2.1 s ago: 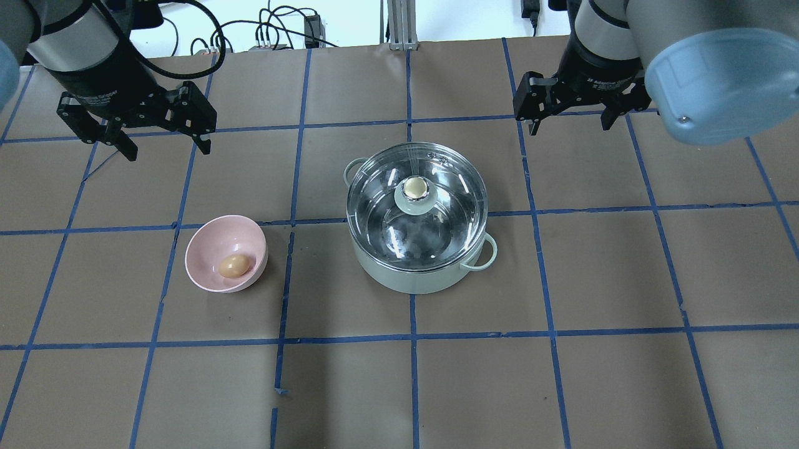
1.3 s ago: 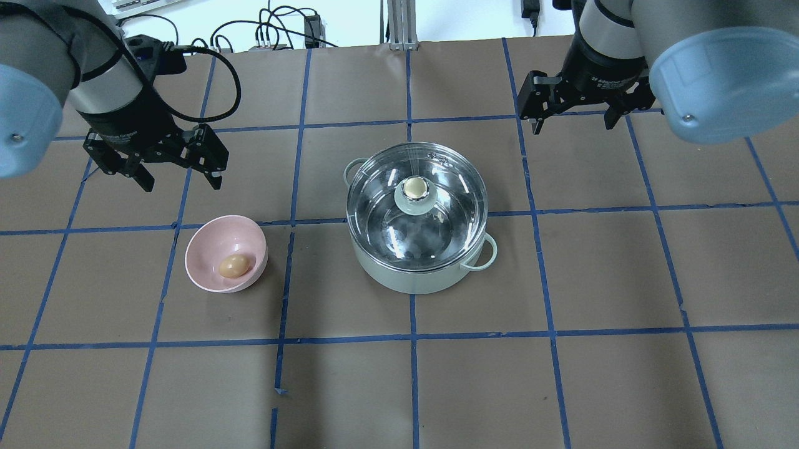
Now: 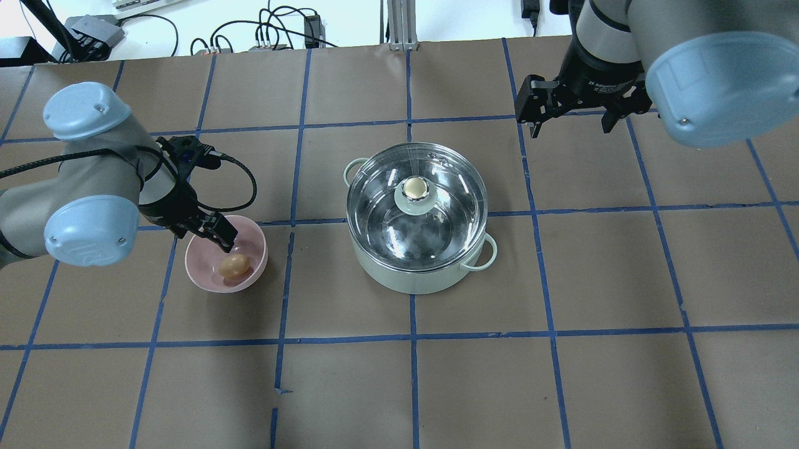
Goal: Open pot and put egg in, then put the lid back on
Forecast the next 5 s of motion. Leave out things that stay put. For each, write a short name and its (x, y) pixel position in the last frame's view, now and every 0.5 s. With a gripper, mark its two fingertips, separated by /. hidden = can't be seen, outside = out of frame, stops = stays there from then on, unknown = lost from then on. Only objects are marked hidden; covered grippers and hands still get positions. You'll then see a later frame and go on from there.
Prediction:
robot's left gripper: (186, 235)/(228, 247) (197, 245)/(236, 264) (204, 249)/(237, 275) (210, 249)/(237, 280) (216, 245)/(239, 279) (223, 244)/(241, 280) (226, 243)/(240, 278) (228, 246)/(241, 278) (226, 250)/(240, 281) (227, 253)/(241, 283) (230, 259)/(239, 278)
robot's right gripper: (536, 132)/(603, 129) (536, 133)/(602, 130) (536, 133)/(602, 130) (536, 133)/(602, 130) (536, 134)/(602, 131) (536, 135)/(602, 132) (536, 136)/(602, 133) (534, 138)/(600, 135) (532, 139)/(598, 136) (525, 139)/(590, 136) (515, 140)/(579, 138)

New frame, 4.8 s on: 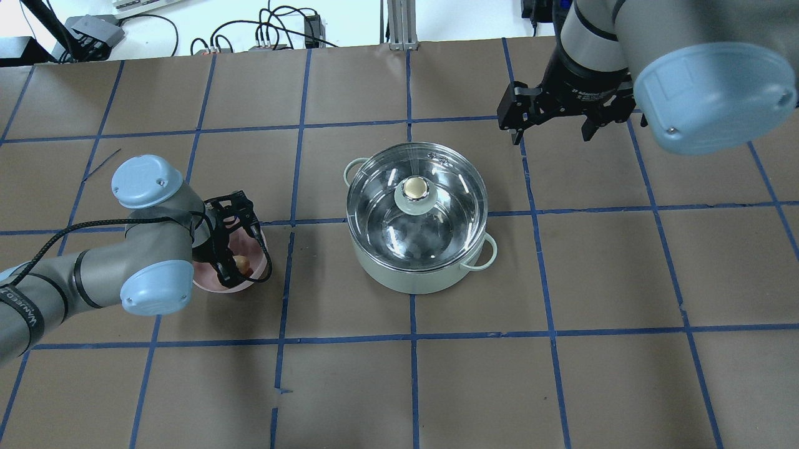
brown egg: (240, 263) (237, 258) (234, 242) (227, 216) (226, 190) (240, 171) (257, 157) (261, 156) (241, 161) stops
robot's left gripper: (228, 256)/(240, 280) (229, 256)/(238, 274) (225, 241)/(235, 259) (217, 215)/(229, 231) (221, 176)/(239, 189) (228, 160)/(250, 169) (251, 156)/(276, 160) (251, 155)/(279, 157) (231, 162)/(260, 163) stops
robot's right gripper: (518, 139)/(583, 137) (511, 143)/(575, 141) (503, 148)/(567, 143) (505, 147)/(569, 143) (507, 149)/(571, 145) (507, 150)/(572, 146) (507, 149)/(571, 145) (494, 153)/(558, 151) (435, 171)/(497, 173) (395, 188)/(452, 194) (386, 207)/(441, 210)

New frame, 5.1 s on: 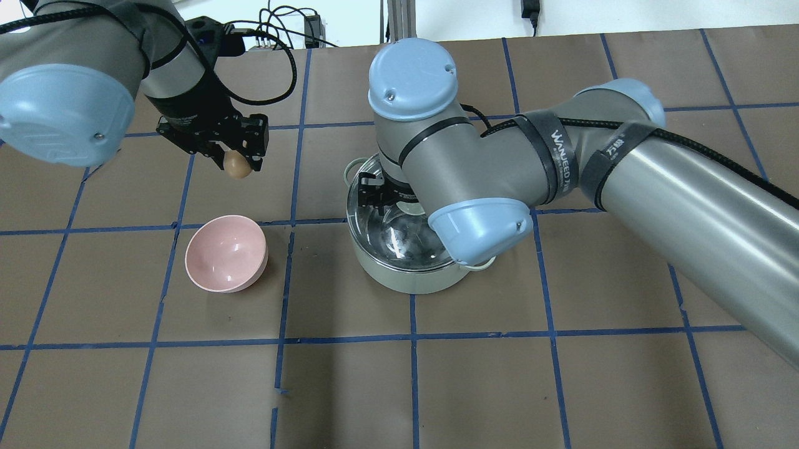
brown egg: (236, 165) (232, 161) (229, 160) (227, 163) (227, 161) (227, 161) (227, 160) (227, 158) (236, 163) (297, 173) (363, 185)
glass pot lid with knob: (417, 206) (417, 206) (417, 206) (418, 205) (417, 206) (417, 206) (417, 206) (418, 200) (439, 178) (483, 160) (531, 147)
robot's left gripper: (228, 165)/(257, 166) (224, 161)/(253, 162) (221, 160)/(250, 160) (220, 165)/(249, 165) (220, 162)/(249, 162) (220, 162)/(249, 162) (220, 161)/(249, 161) (220, 159)/(249, 159) (225, 163)/(254, 163) (278, 170)/(306, 171) (354, 183)/(380, 185)
robot's right gripper: (386, 208)/(441, 210) (386, 205)/(439, 205) (399, 192)/(451, 192) (406, 187)/(455, 187) (401, 182)/(450, 183) (396, 185)/(445, 188) (399, 188)/(440, 190) (406, 186)/(434, 187) (420, 164)/(450, 166) (489, 134)/(520, 137) (521, 124)/(554, 127)

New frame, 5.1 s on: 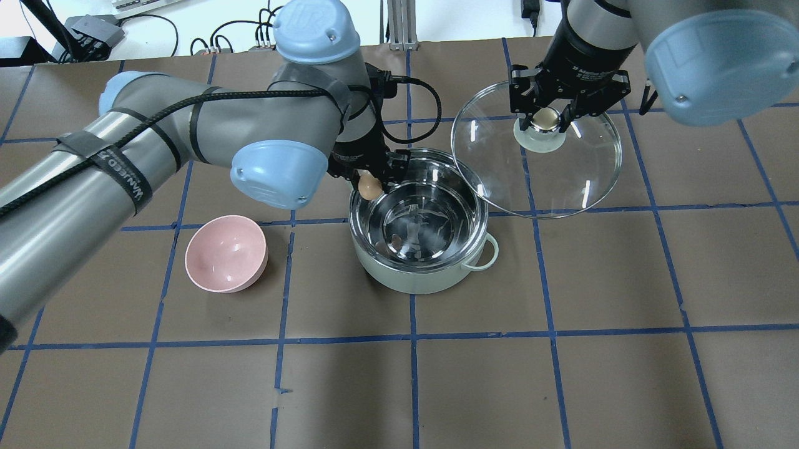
brown egg: (370, 187) (387, 192) (392, 200) (389, 201) (386, 203) stops
glass pot lid with knob: (537, 147) (557, 151) (573, 156) (574, 160) (574, 163) (568, 170) (502, 198) (432, 204) (423, 203) (418, 206) (416, 207)
robot's left gripper: (358, 184)/(384, 187) (377, 189)/(402, 192) (382, 197)/(406, 201) (378, 203)/(402, 206) (369, 195)/(404, 198) (312, 156)/(365, 157) (211, 154)/(274, 151) (178, 148)/(244, 144) (158, 144)/(224, 137) stops
robot's right gripper: (524, 125)/(557, 127) (547, 128)/(582, 129) (562, 133)/(597, 134) (567, 138)/(602, 139) (565, 139)/(600, 140) (555, 146)/(590, 147) (488, 176)/(521, 177) (419, 187)/(450, 188) (408, 186)/(438, 186) (407, 194)/(436, 195) (403, 192)/(432, 193)

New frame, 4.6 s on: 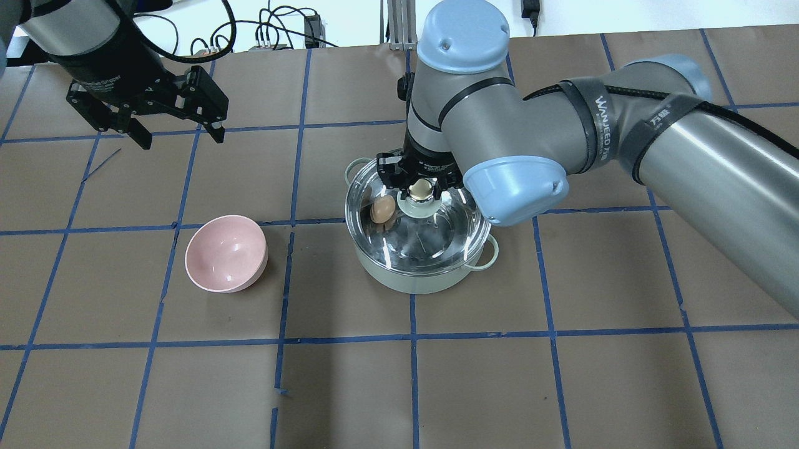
robot's right gripper: (406, 193)/(436, 194) (402, 192)/(431, 193) (402, 193)/(431, 194) (403, 195)/(431, 196) (404, 197)/(433, 197) (404, 195)/(432, 195) (402, 193)/(433, 193) (400, 191)/(435, 191) (422, 160)/(473, 162) (530, 127)/(592, 140) (577, 123)/(645, 137)

